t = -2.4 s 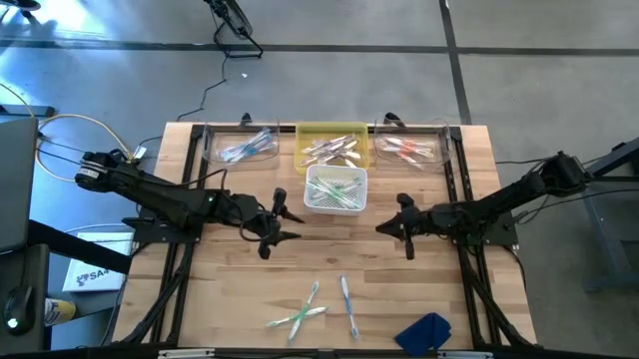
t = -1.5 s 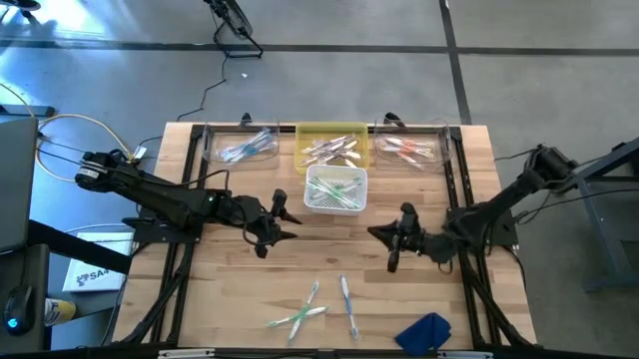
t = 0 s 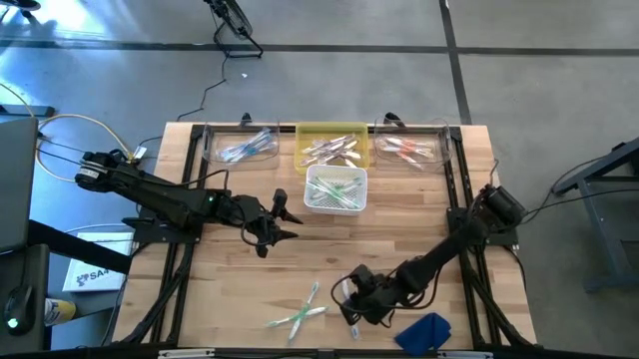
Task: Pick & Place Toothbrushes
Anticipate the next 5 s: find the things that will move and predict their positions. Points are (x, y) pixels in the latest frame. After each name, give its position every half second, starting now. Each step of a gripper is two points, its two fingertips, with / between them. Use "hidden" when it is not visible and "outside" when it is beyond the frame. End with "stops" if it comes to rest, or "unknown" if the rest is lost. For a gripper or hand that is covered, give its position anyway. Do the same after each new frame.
blue and white toothbrush: (349, 307) (351, 301) (353, 294) (355, 286) (358, 278) (359, 275) (359, 275) (359, 273) (359, 267) stops
robot's right gripper: (347, 303)/(347, 303) (346, 324)/(346, 324) (362, 314)/(363, 314) (361, 285)/(361, 285) (355, 287)/(355, 287) (356, 301)/(357, 301) (366, 301)/(366, 301) (367, 289)/(367, 289) (369, 276)/(369, 276) (359, 275)/(359, 275) (350, 276)/(350, 276)

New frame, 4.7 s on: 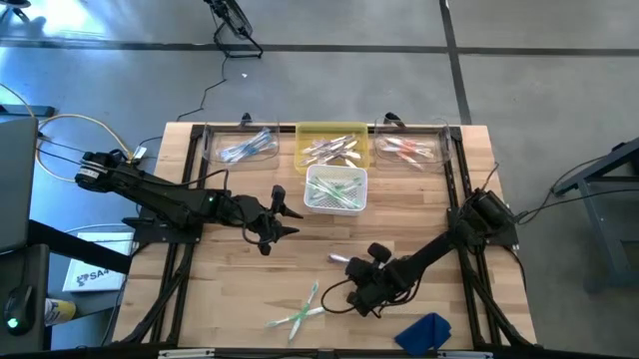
robot's right gripper: (355, 269)/(355, 269) (351, 276)/(351, 276) (366, 277)/(366, 276) (375, 261)/(375, 261) (373, 260)/(373, 260) (369, 262)/(369, 262) (367, 271)/(367, 262) (366, 273)/(367, 262) (370, 263)/(370, 258) stops

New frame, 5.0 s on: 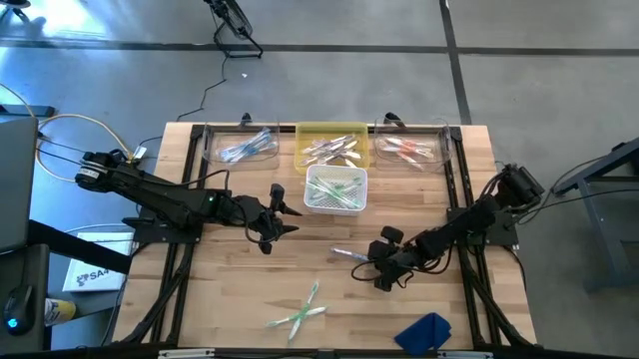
blue and white toothbrush: (360, 256) (360, 256) (355, 259) (353, 252) (354, 241) (354, 234) (352, 232) stops
robot's left gripper: (302, 215)/(299, 227) (302, 215)/(301, 227) (302, 215)/(301, 228) (311, 208)/(310, 222) (318, 210)/(316, 225) (331, 211)/(331, 226) (343, 222)/(341, 237) (351, 226)/(349, 241) (351, 230)/(350, 236) stops
robot's right gripper: (370, 260)/(370, 259) (369, 261)/(369, 261) (365, 263)/(365, 262) (363, 255)/(363, 255) (360, 239)/(360, 239) (358, 236)/(358, 236) (358, 233)/(358, 233) (358, 233)/(358, 232) (358, 232)/(358, 232) (358, 232)/(358, 232) (358, 239)/(358, 228)

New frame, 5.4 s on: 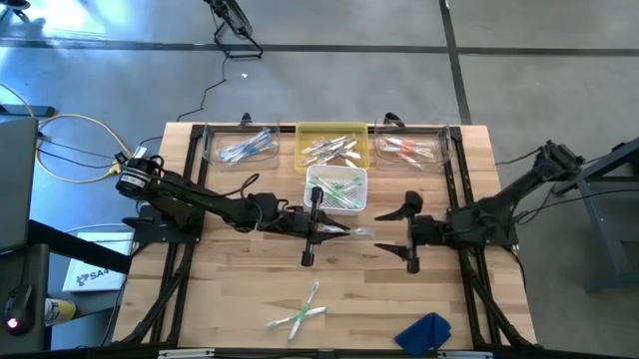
blue and white toothbrush: (346, 231) hidden hidden (251, 146) (245, 148) stops
robot's left gripper: (350, 232)/(350, 235) (345, 211)/(345, 214) (311, 165)/(311, 167) (273, 130)/(274, 132) (254, 119)/(255, 121) (246, 133)/(246, 135) (251, 132)/(252, 136) (250, 129)/(253, 139) (260, 128)/(264, 138) (284, 127)/(285, 139) (301, 137)/(301, 150)
robot's right gripper: (374, 244)/(374, 221) (396, 251)/(394, 231) (391, 258)/(390, 242) (384, 261)/(384, 248) (382, 263)/(382, 250) (382, 261)/(382, 248) (380, 258)/(381, 245) (377, 255)/(378, 242) stops

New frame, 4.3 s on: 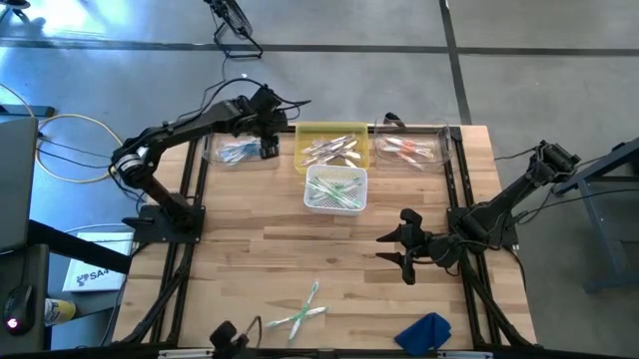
robot's left gripper: (275, 127)/(277, 137) (292, 133)/(291, 145) (285, 160)/(286, 172) (269, 190)/(268, 204) (268, 214)/(265, 227) (265, 226)/(261, 240) (267, 226)/(262, 240) (275, 241)/(269, 254) (276, 268)/(270, 282) (281, 283)/(275, 297) (281, 284)/(275, 298)

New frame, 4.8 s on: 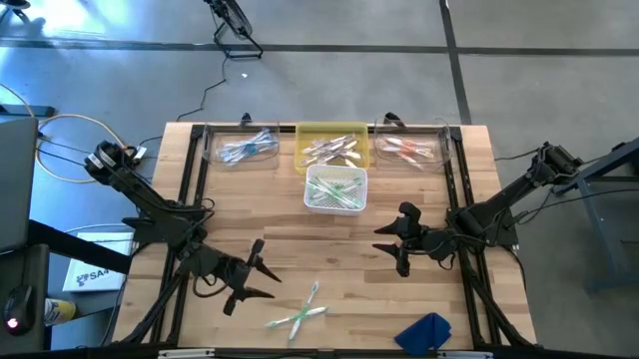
green and white toothbrush: (298, 317) (298, 317) (298, 317) (298, 317) (298, 317) (298, 317) (298, 317) (296, 316) (296, 315) (297, 313) (307, 303)
robot's left gripper: (281, 283)/(275, 298) (282, 282)/(276, 296) (287, 265)/(284, 281) (297, 266)/(295, 281) (311, 288)/(309, 303) (313, 304)/(314, 318) (305, 307)/(308, 320) (301, 303)/(305, 315) (303, 304)/(308, 315) (305, 304)/(308, 312) (315, 297)/(315, 299)

